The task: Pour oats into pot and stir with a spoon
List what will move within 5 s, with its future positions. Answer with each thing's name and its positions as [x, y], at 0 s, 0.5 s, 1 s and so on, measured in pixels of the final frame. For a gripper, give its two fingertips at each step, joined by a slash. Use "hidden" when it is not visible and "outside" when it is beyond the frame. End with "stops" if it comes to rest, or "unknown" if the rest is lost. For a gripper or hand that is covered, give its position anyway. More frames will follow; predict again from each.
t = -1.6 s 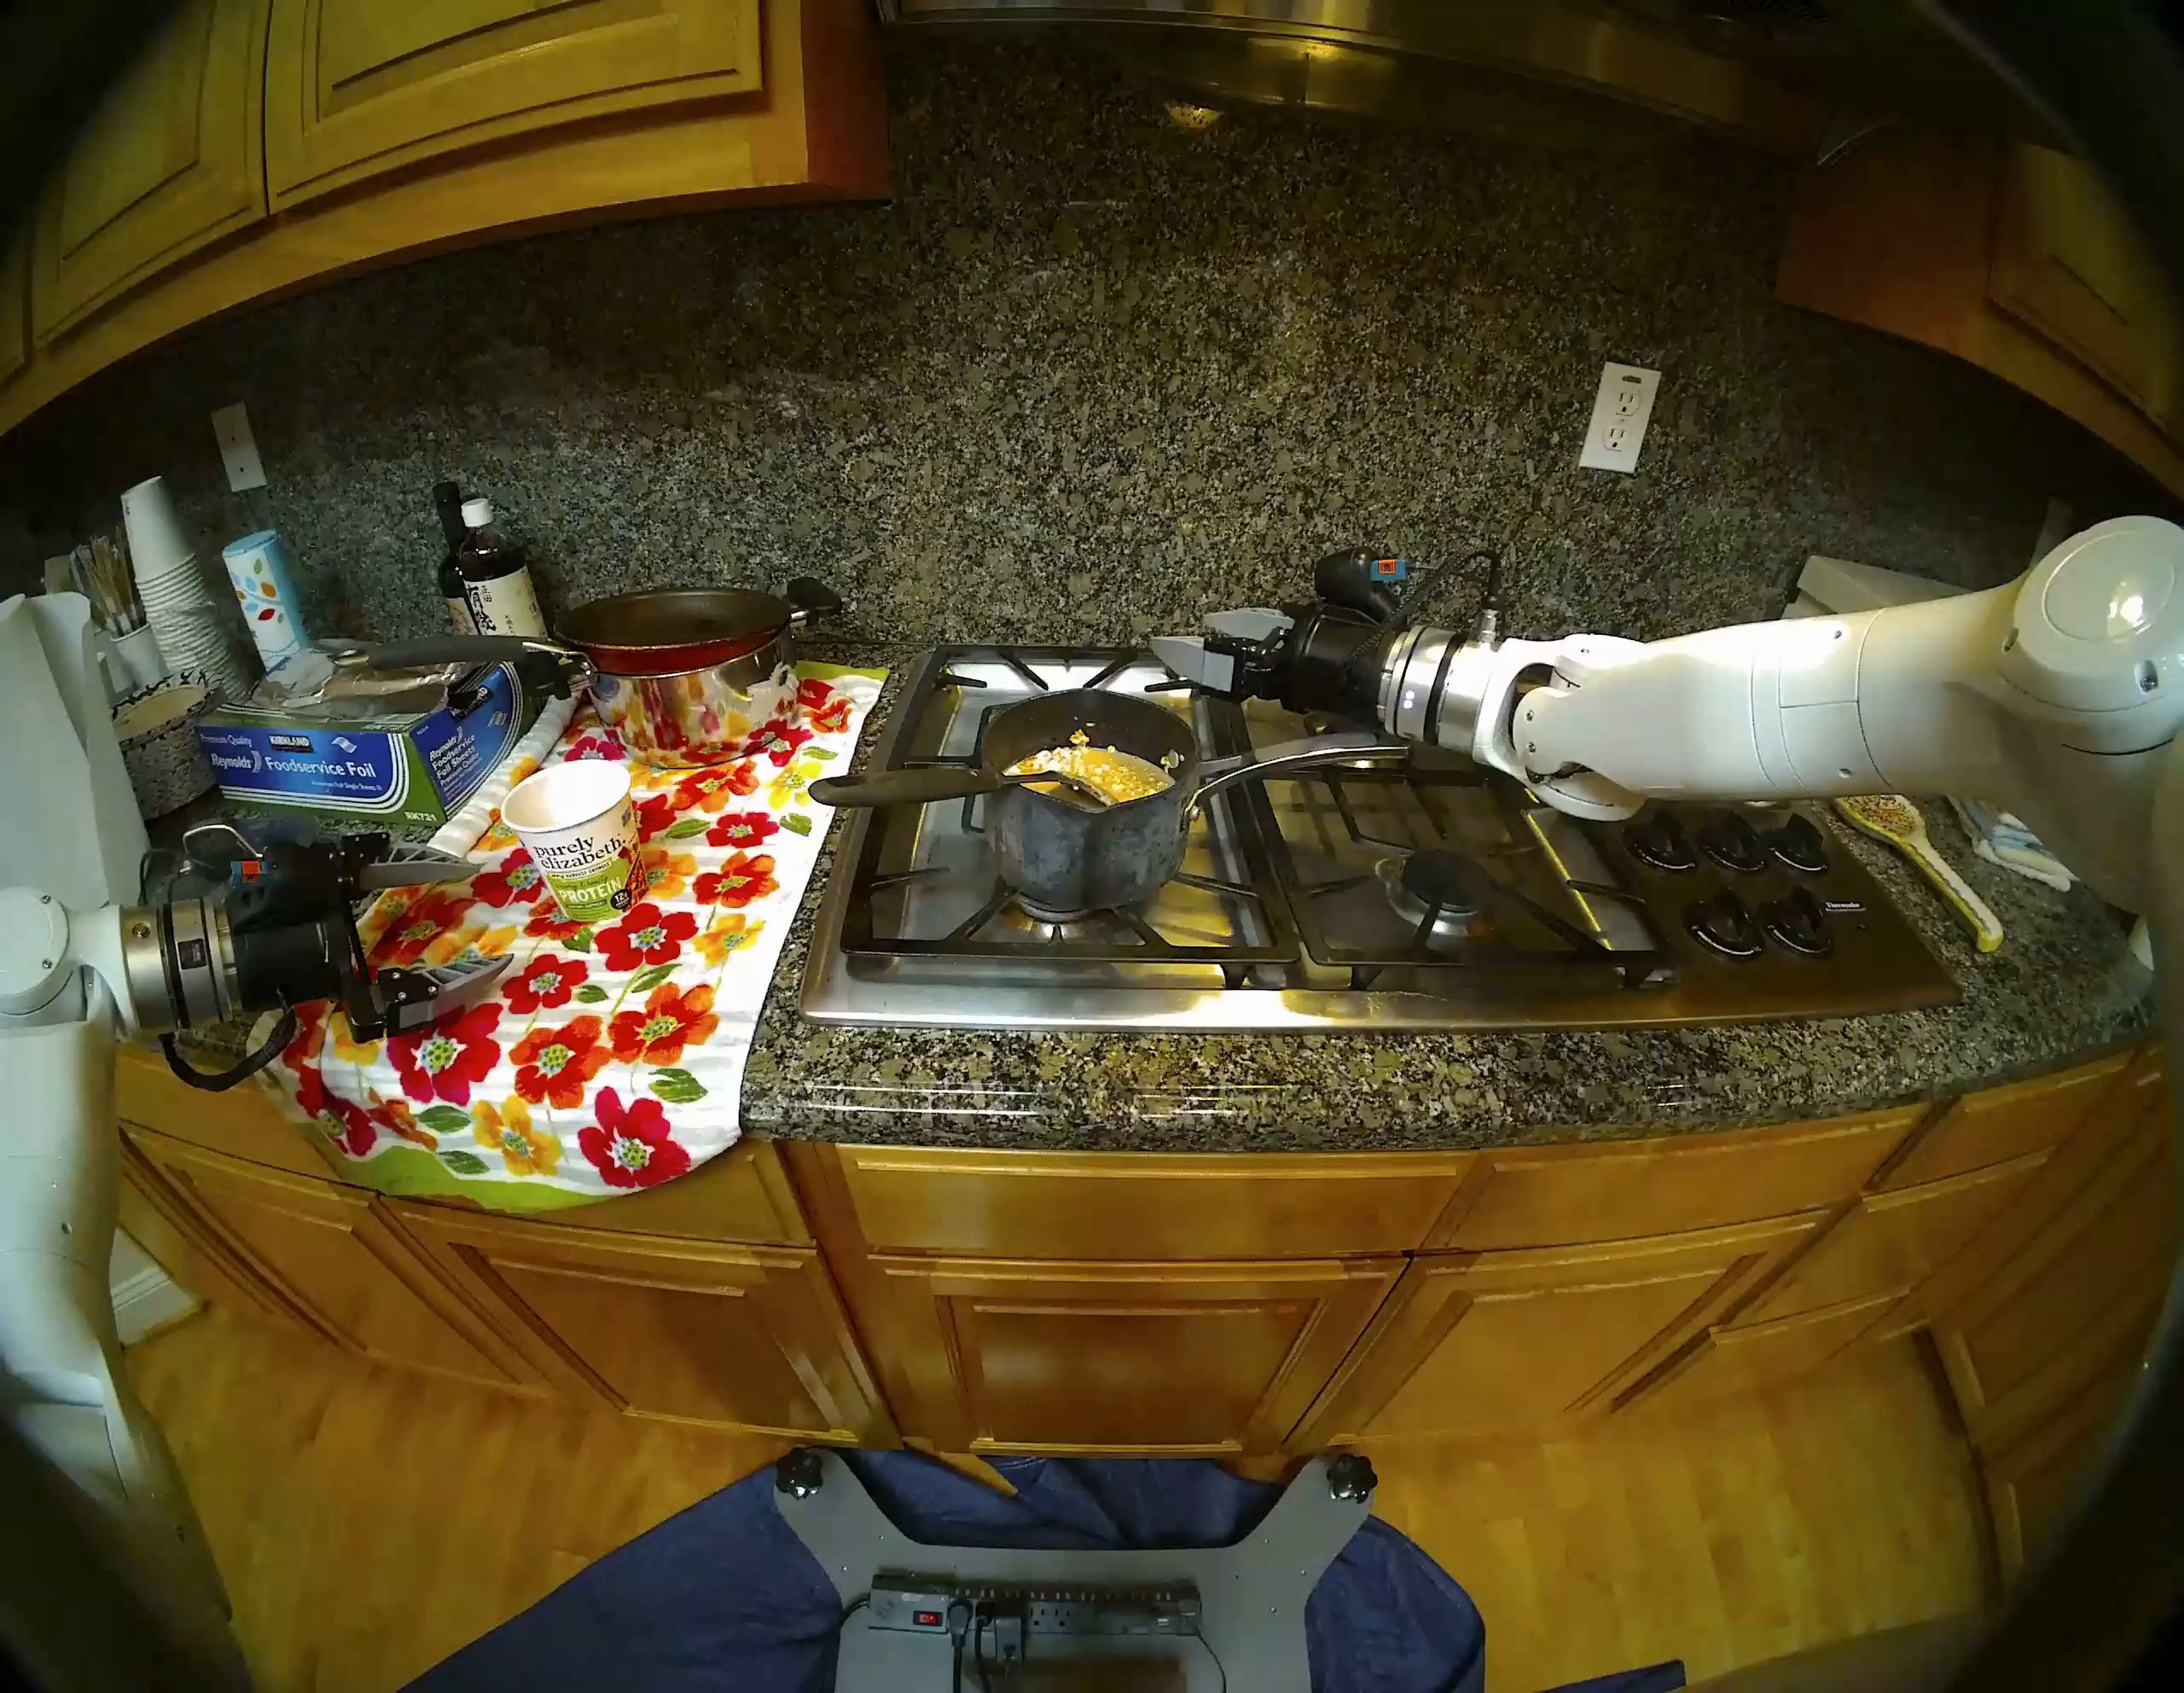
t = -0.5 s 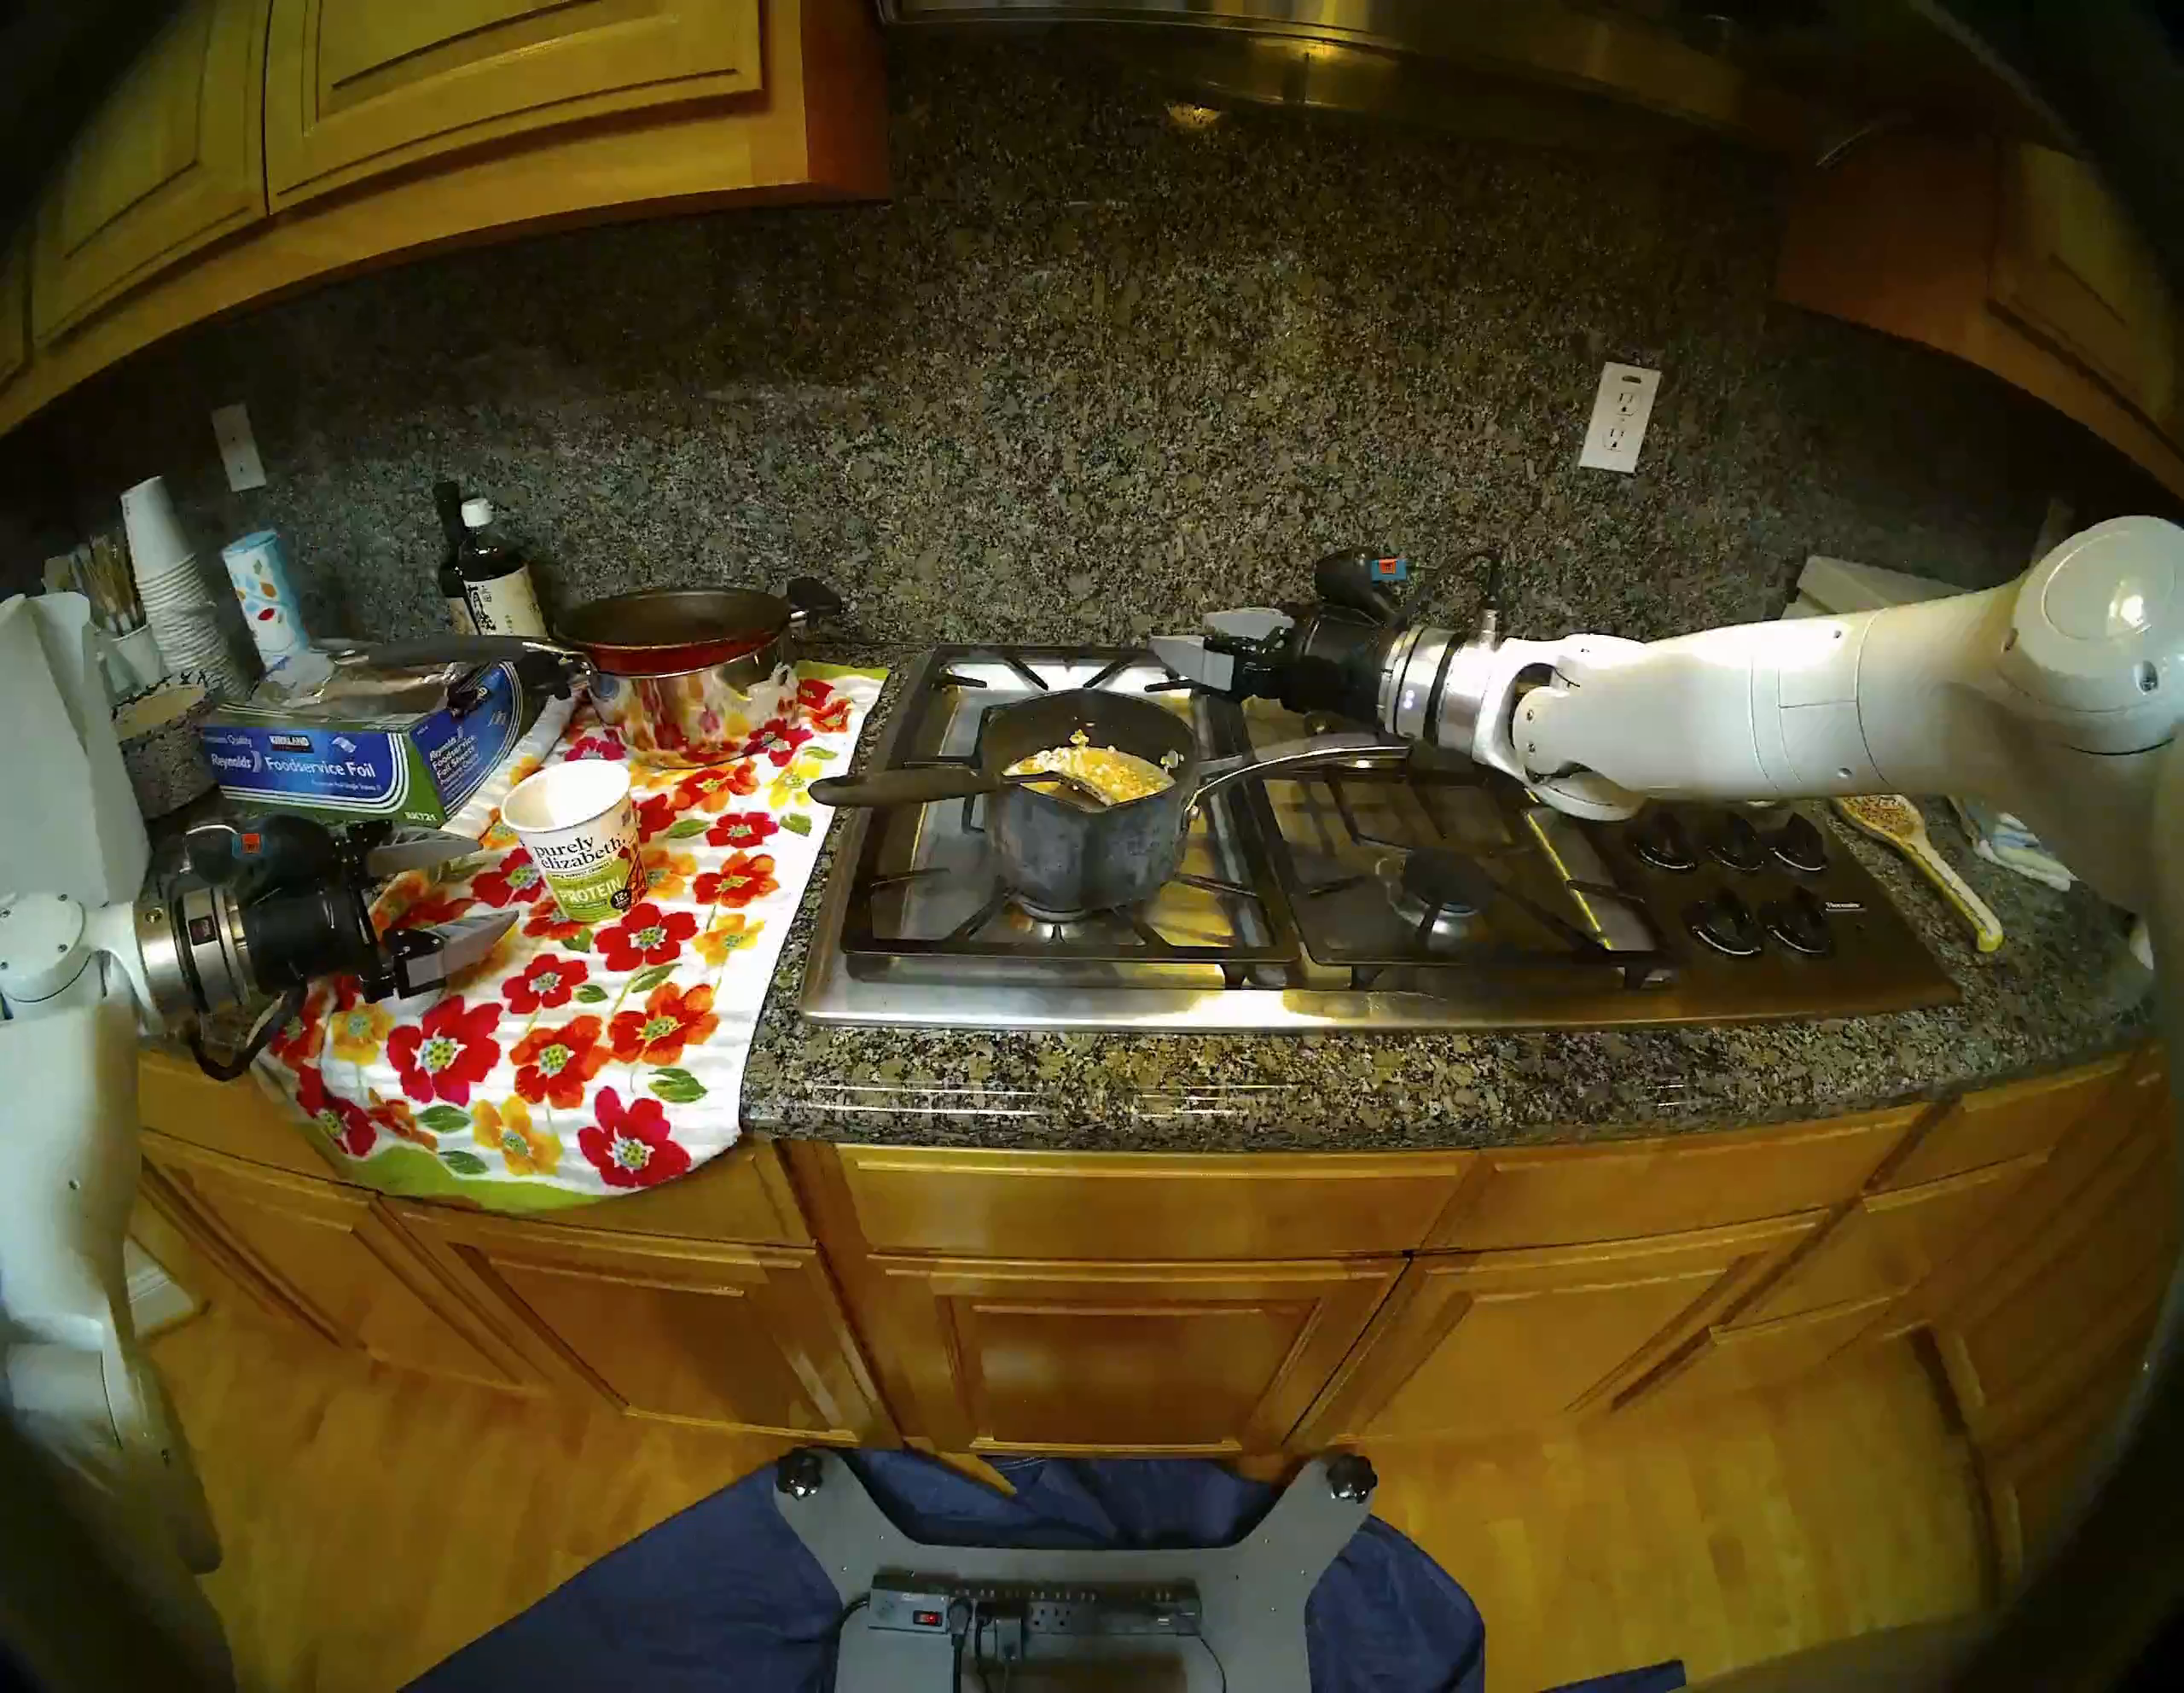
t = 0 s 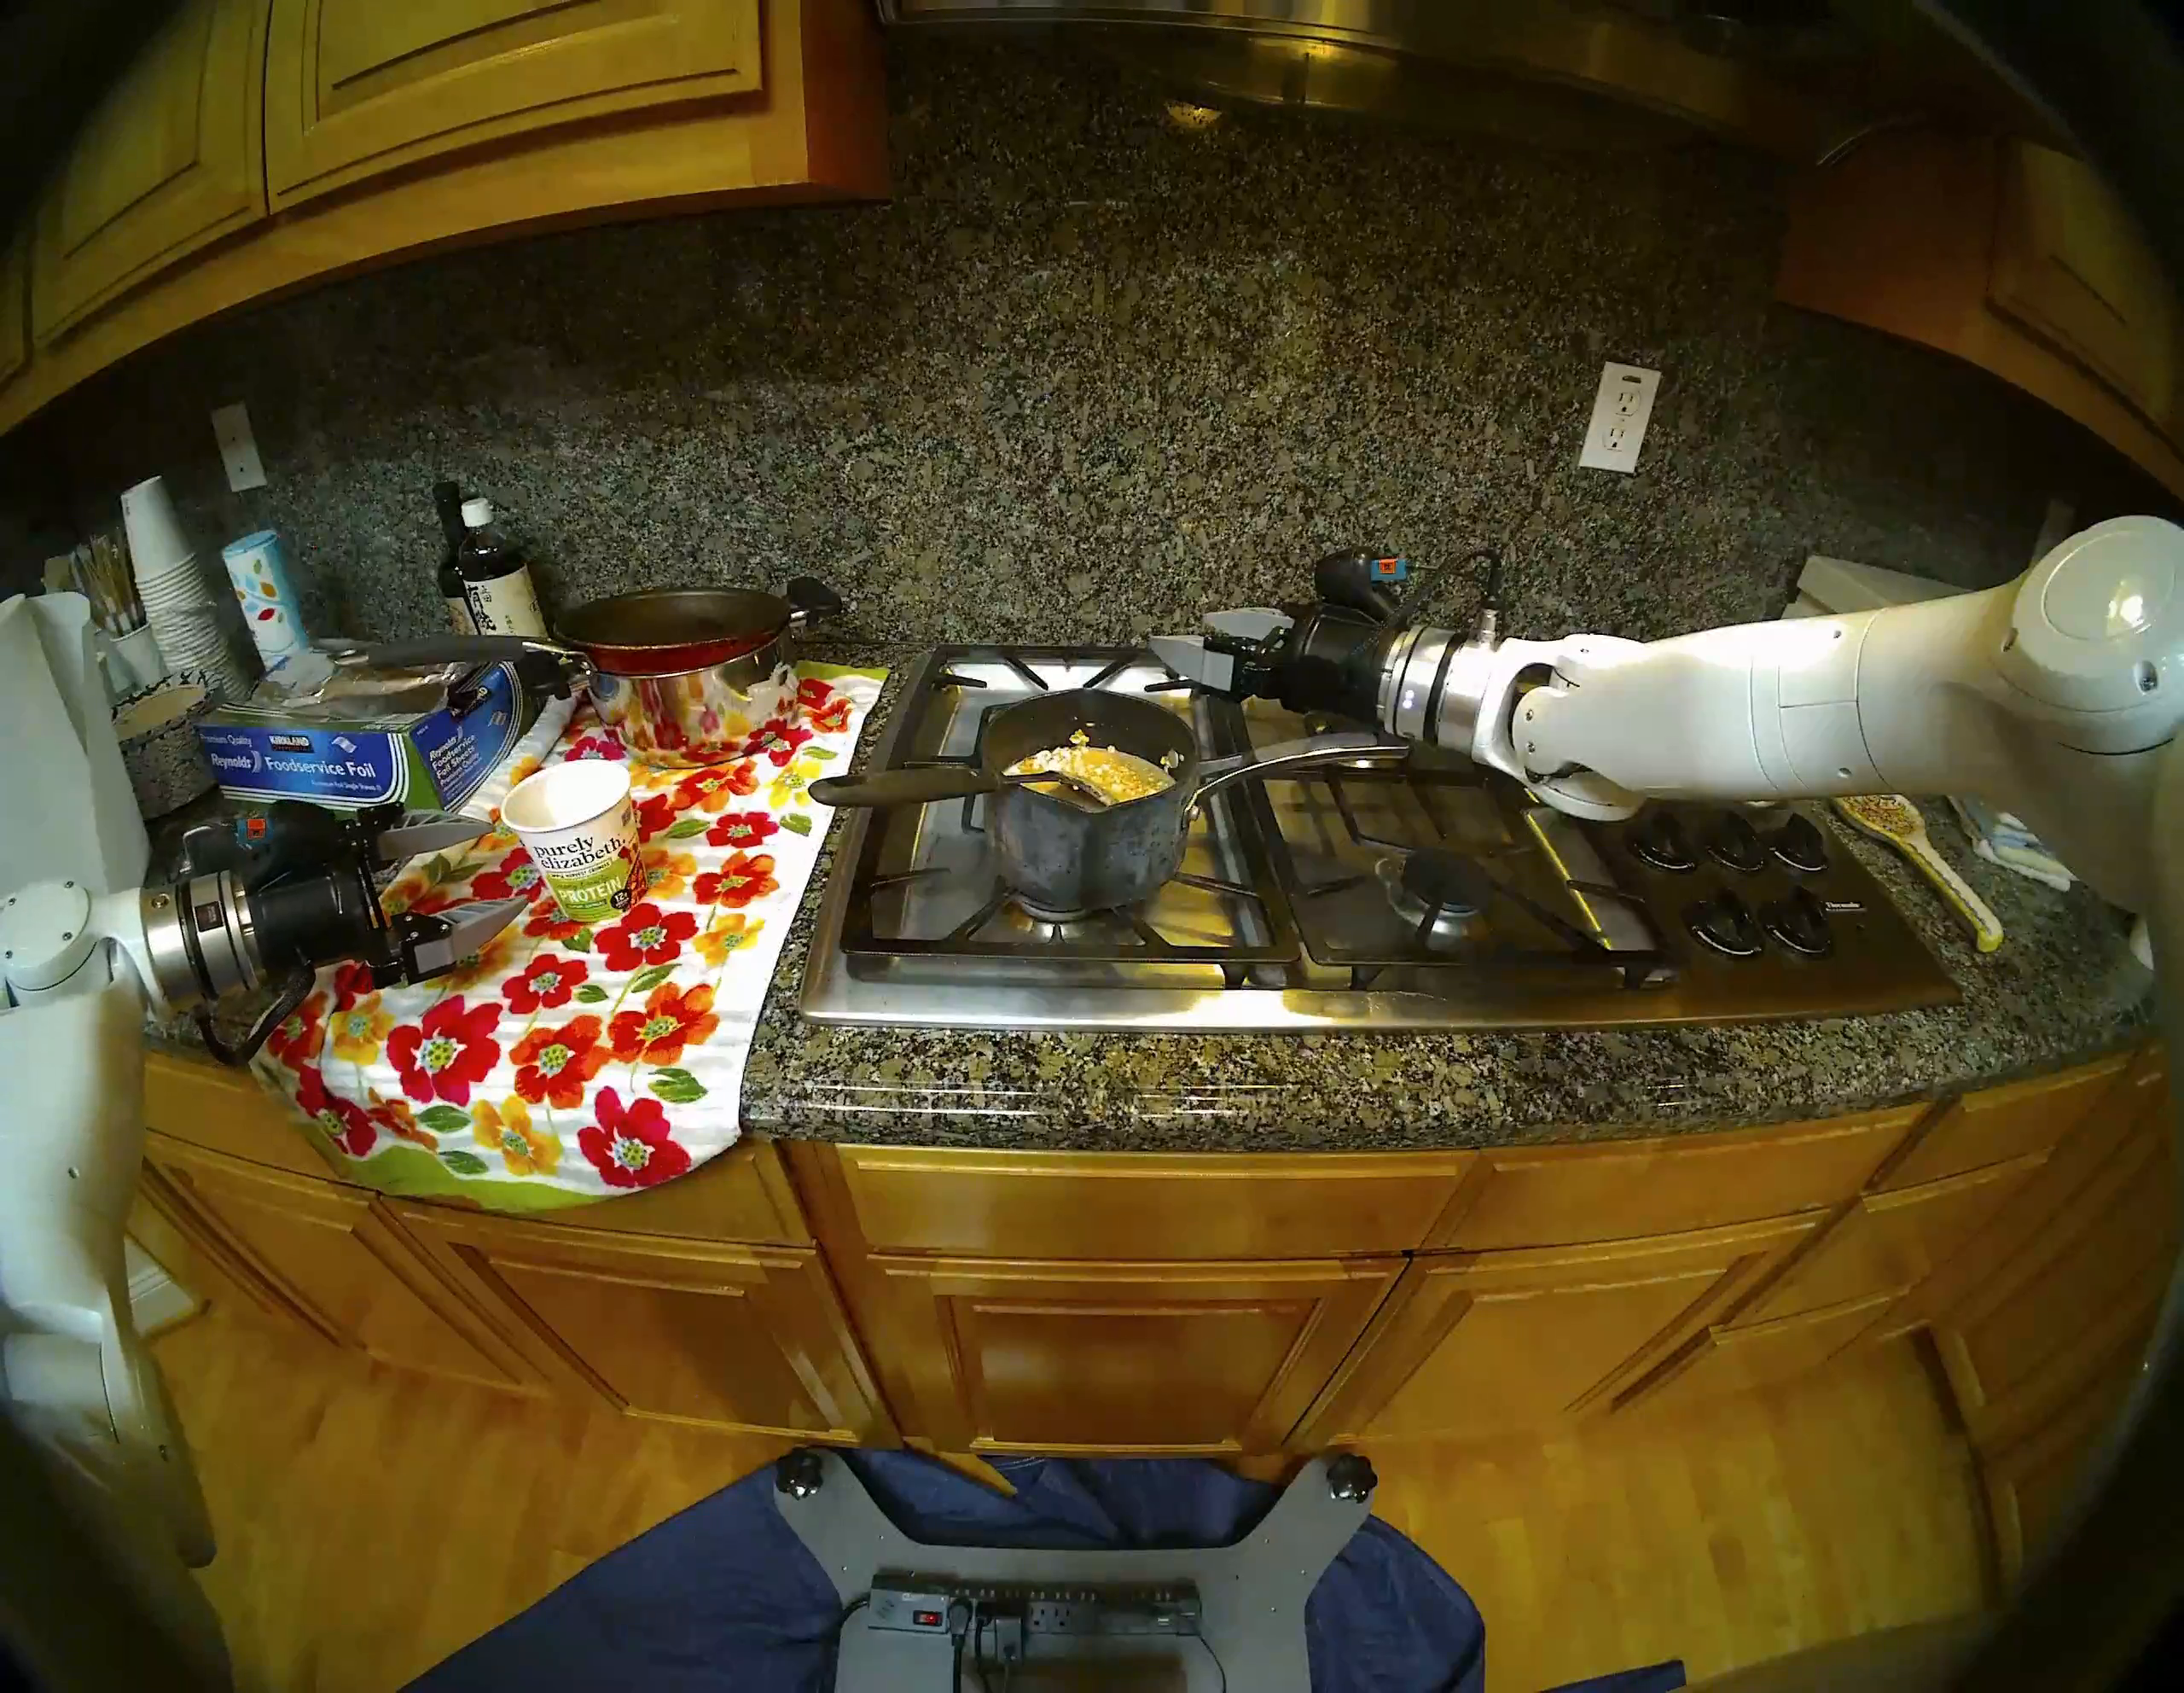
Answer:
white and green paper oat cup: [577, 840] [578, 838] [580, 837] [577, 839] [579, 834] [580, 830] [590, 820] [609, 789] [659, 735] [727, 702] [773, 679]
robot's left gripper: [434, 837]/[466, 909] [458, 832]/[488, 906] [479, 826]/[508, 901] [486, 828]/[517, 901] [517, 831]/[548, 903] [525, 819]/[558, 889] [536, 823]/[559, 877] [549, 798]/[567, 853] [587, 735]/[603, 795] [668, 703]/[681, 767] [701, 659]/[714, 725]

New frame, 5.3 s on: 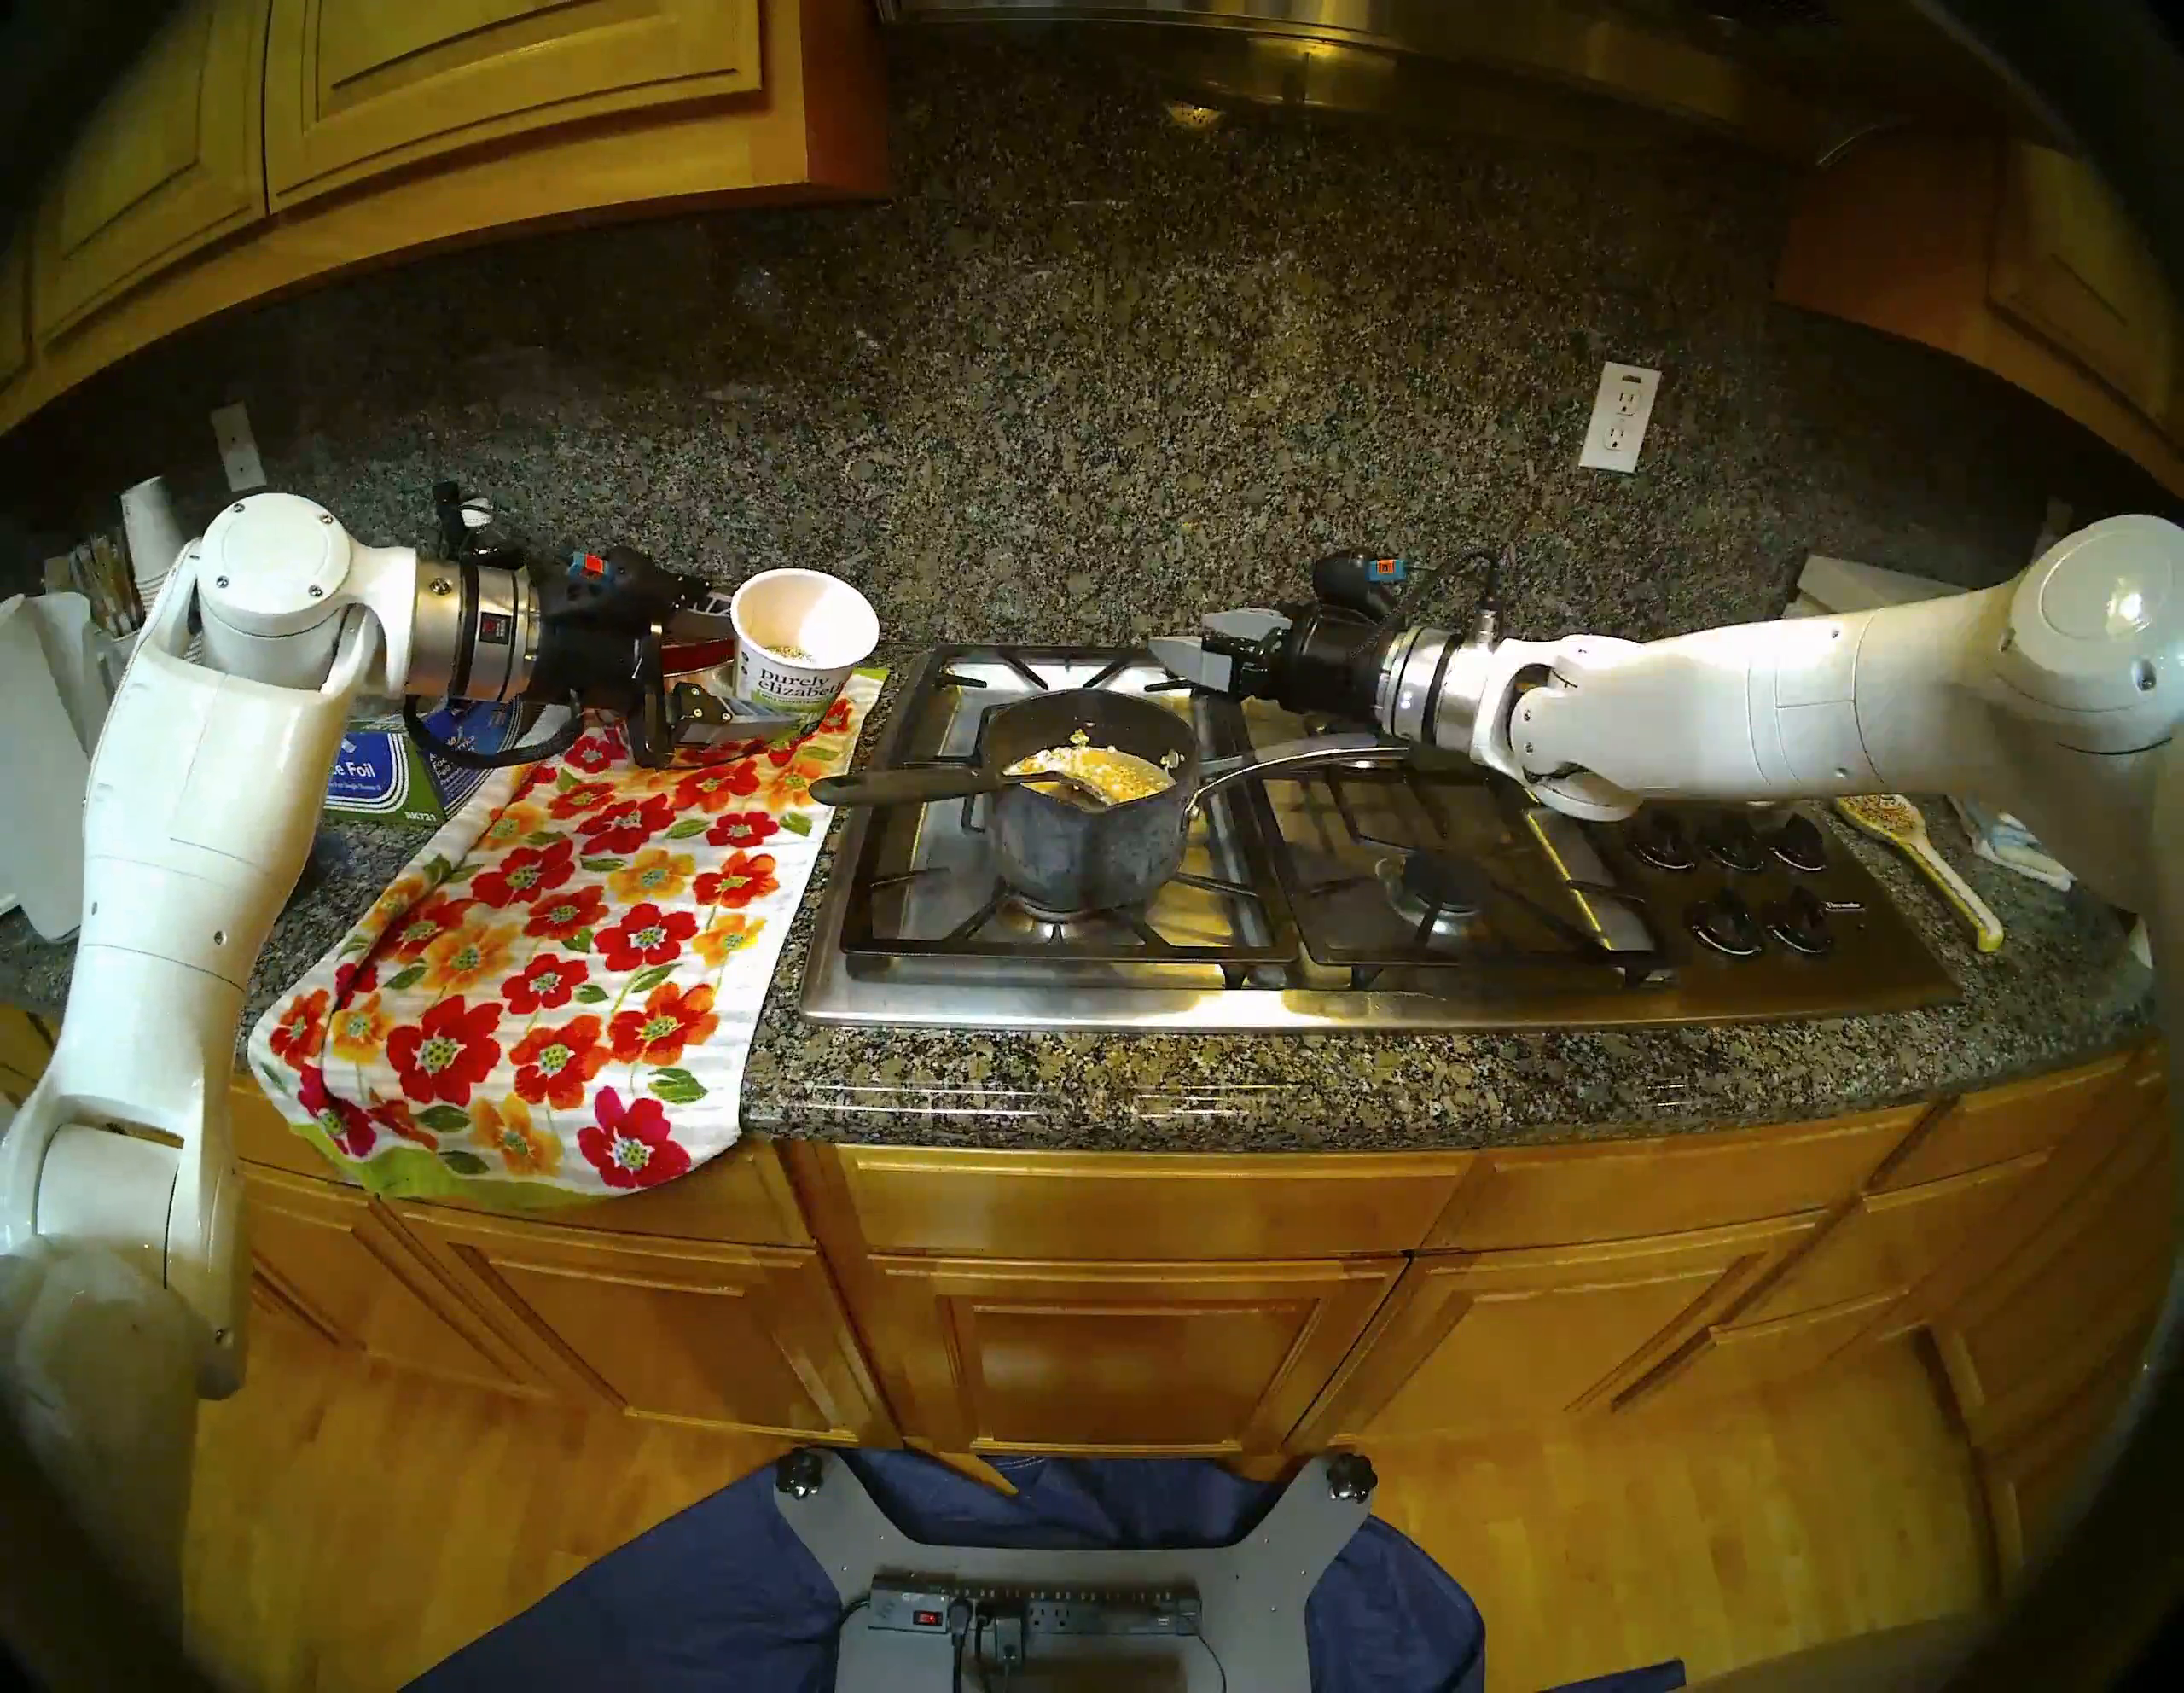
white and green paper oat cup: [795, 652] [860, 645] [907, 638] [955, 631] [998, 627] [1025, 638] [1020, 637] [1020, 645] [1022, 646] stops
robot's left gripper: [727, 631]/[738, 698] [795, 615]/[801, 687] [871, 619]/[870, 692] [913, 603]/[907, 679] [945, 571]/[939, 648] [966, 592]/[956, 670] [965, 586]/[952, 662] [971, 611]/[955, 686] [974, 597]/[955, 668] [983, 612]/[960, 679] [993, 606]/[968, 667]

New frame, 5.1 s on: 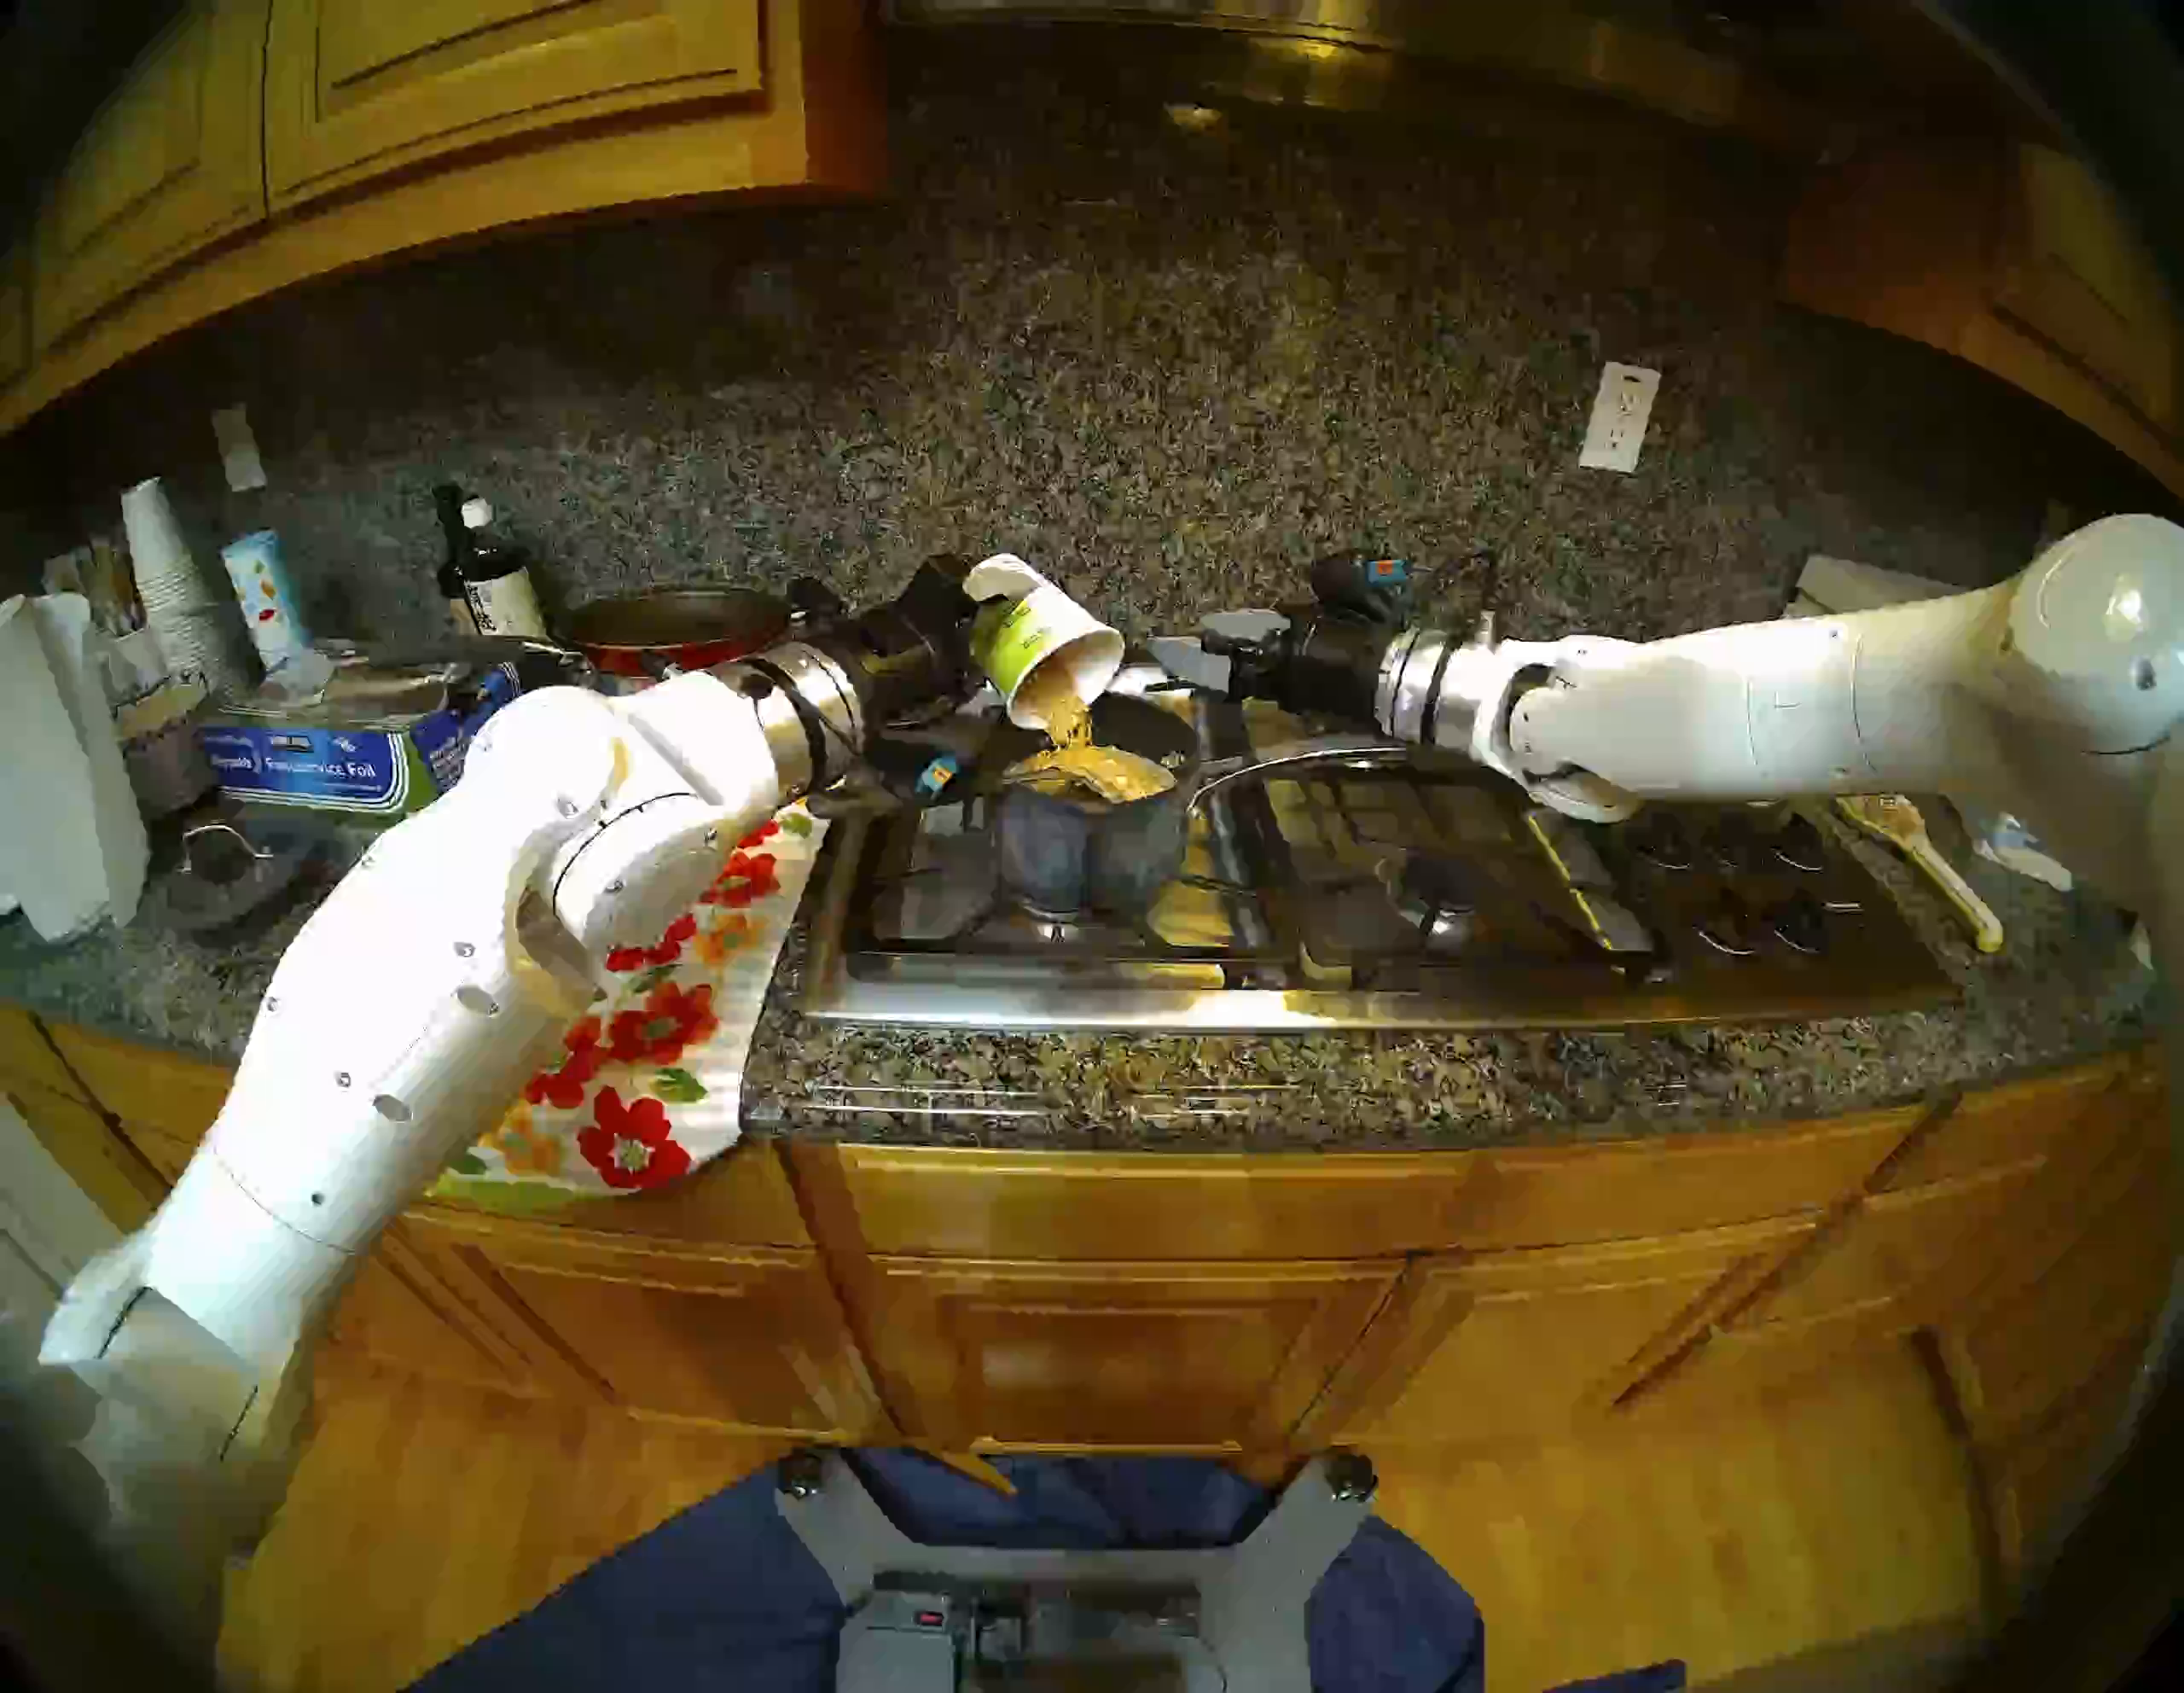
white and green paper oat cup: [1041, 642] [1048, 638] [1054, 642] [1047, 649] [1028, 591] [988, 525] [912, 494] [827, 487] [749, 532] [672, 606] [621, 672]
robot's left gripper: [996, 606]/[970, 666] [1003, 607]/[975, 663] [1013, 618]/[983, 667] [1012, 635]/[981, 679] [983, 560]/[954, 613] [956, 481]/[928, 542] [866, 446]/[851, 518] [765, 447]/[771, 526] [662, 486]/[682, 563] [584, 575]/[607, 647] [556, 676]/[584, 744]

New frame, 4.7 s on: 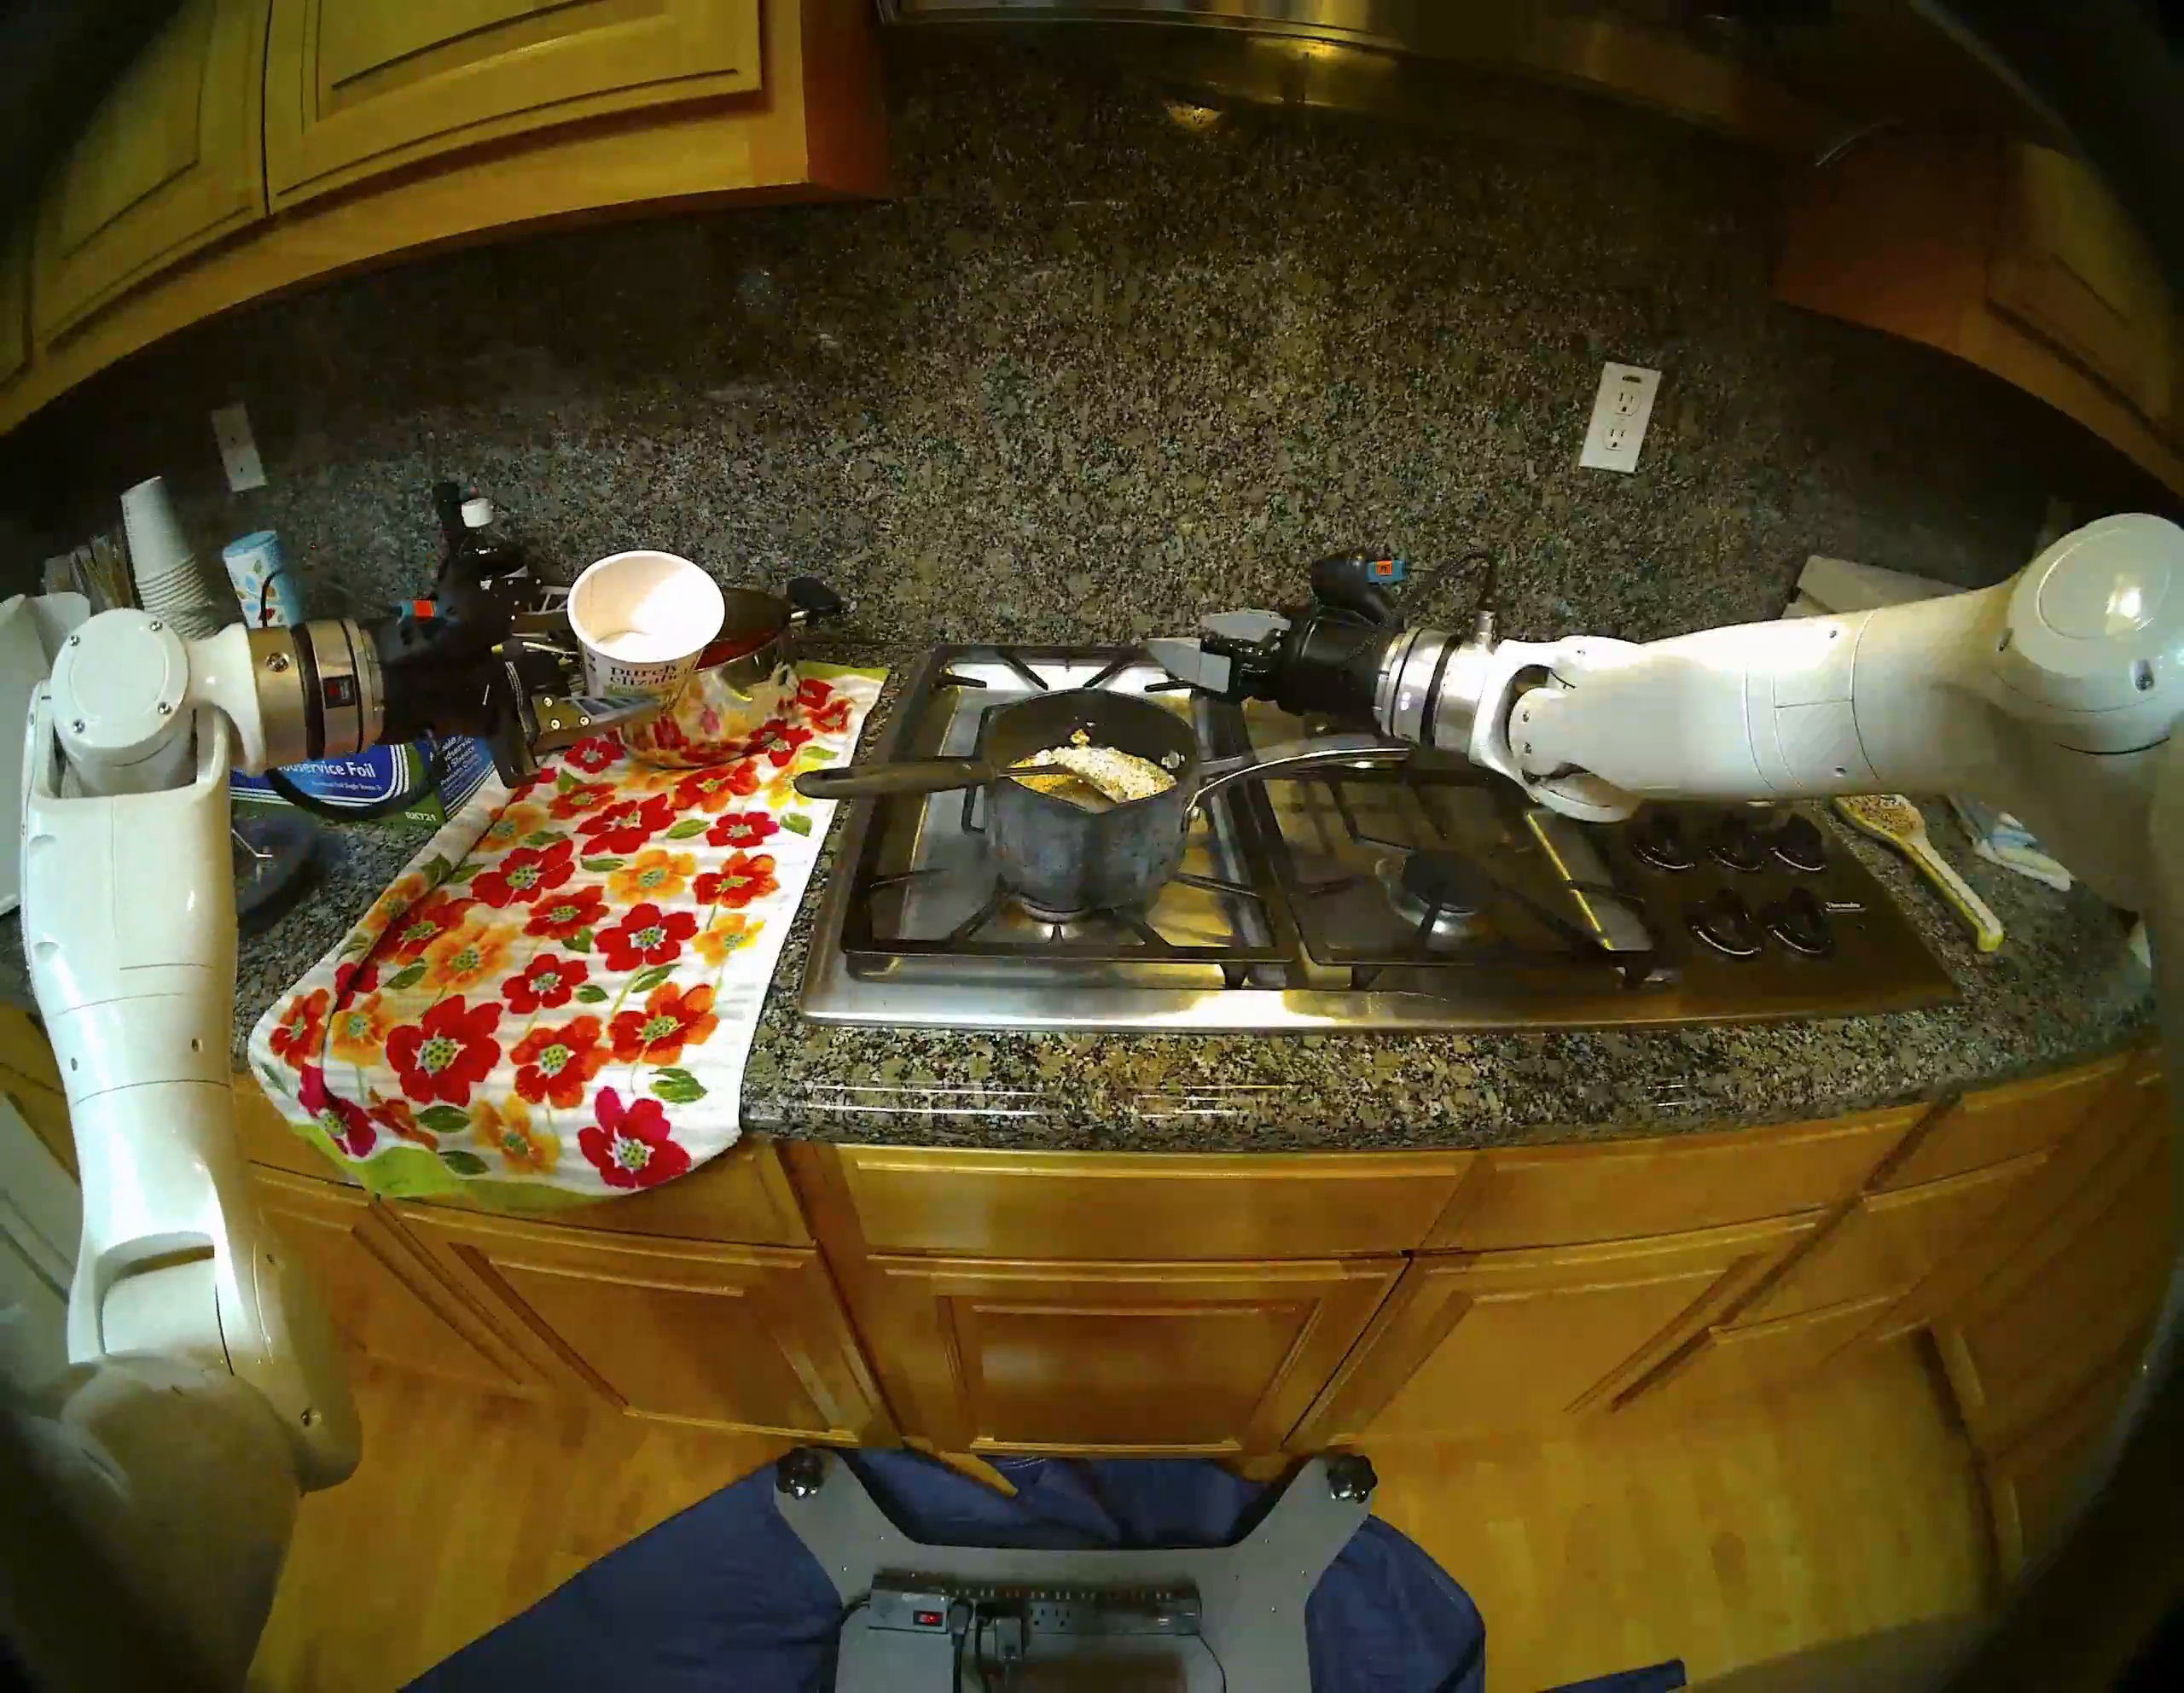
white and green paper oat cup: [642, 635] [607, 697] [579, 754] [573, 787] [568, 819] stops
robot's left gripper: [570, 617]/[595, 687] [546, 706]/[574, 771] [514, 756]/[543, 813] [507, 787]/[536, 843] [514, 830]/[541, 882] [495, 817]/[532, 893] [449, 809]/[486, 891] [429, 810]/[465, 893] stops
robot's right gripper: [1244, 630]/[1197, 652] [1244, 630]/[1197, 653] [1244, 630]/[1197, 653] [1244, 630]/[1197, 653] [1244, 630]/[1197, 653] [1244, 630]/[1197, 653] [1244, 630]/[1197, 653] [1244, 630]/[1197, 653] [1232, 654]/[1186, 683] [1199, 602]/[1150, 628] [1185, 607]/[1138, 645]

